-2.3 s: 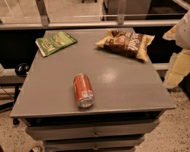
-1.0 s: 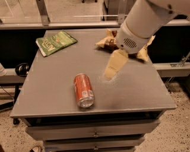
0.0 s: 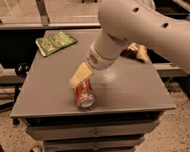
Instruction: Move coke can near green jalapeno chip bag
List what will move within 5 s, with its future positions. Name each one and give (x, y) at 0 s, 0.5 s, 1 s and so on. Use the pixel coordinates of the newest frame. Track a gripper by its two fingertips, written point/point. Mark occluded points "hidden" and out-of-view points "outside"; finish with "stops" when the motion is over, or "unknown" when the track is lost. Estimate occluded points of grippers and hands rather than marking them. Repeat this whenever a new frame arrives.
red coke can: (84, 91) (84, 91) (84, 91) (84, 90) (84, 90) (87, 77) (90, 61) (90, 49) (89, 43) (88, 40) (84, 37)
robot gripper with yellow fingers: (72, 85)/(96, 56) (61, 88)/(96, 66) (56, 92)/(99, 76) (64, 91)/(95, 79) (73, 90)/(92, 83) (76, 77)/(93, 70) (79, 62)/(94, 54) (79, 50)/(93, 41) (79, 44)/(93, 36) (77, 42)/(91, 33) (74, 37)/(88, 29)

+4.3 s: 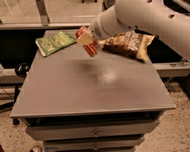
red coke can: (89, 42) (85, 38) (82, 34) (78, 26) (72, 28) (69, 32) (69, 36) (69, 38) stops
robot gripper with yellow fingers: (78, 43)/(92, 34) (75, 39)/(89, 30) (72, 34)/(86, 26) (69, 24)/(82, 17) (64, 25)/(77, 18) (61, 29)/(74, 23) (61, 32)/(74, 26) (62, 35)/(74, 28) (62, 37)/(74, 30) (59, 40)/(77, 30) (59, 43)/(85, 28)

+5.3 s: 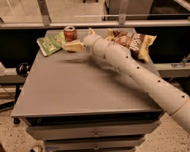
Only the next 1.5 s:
robot gripper with yellow fingers: (62, 46)/(90, 29) (72, 50)/(100, 31) (82, 54)/(110, 32) (88, 56)/(116, 34)

